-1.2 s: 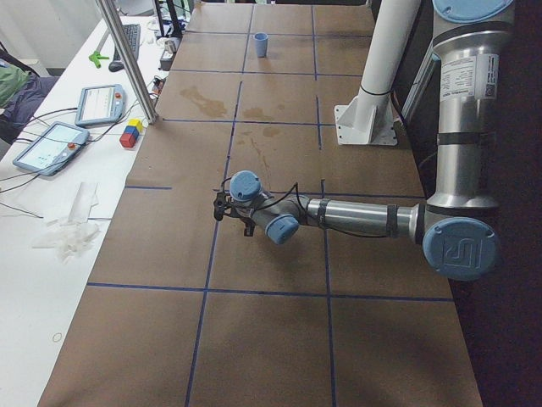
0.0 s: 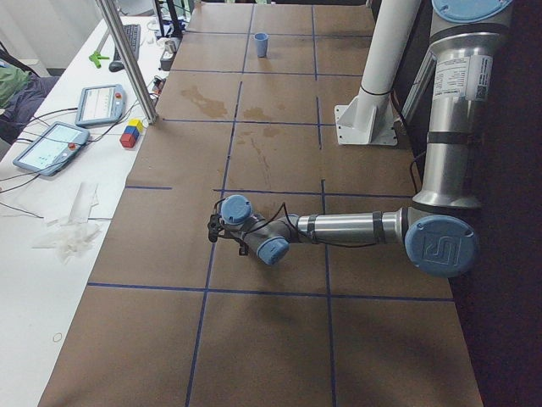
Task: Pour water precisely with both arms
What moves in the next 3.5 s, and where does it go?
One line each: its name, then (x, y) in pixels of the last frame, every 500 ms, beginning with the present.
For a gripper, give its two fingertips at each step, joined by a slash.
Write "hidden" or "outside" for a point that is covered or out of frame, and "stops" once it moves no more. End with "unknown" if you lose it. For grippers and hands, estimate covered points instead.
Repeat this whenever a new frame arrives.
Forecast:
robot's left gripper: (247, 244)/(248, 243) (244, 251)/(246, 236) (237, 251)/(240, 227) (224, 258)/(232, 233) (217, 274)/(227, 246) (251, 298)/(256, 266) (264, 307)/(267, 275) (267, 307)/(271, 275)

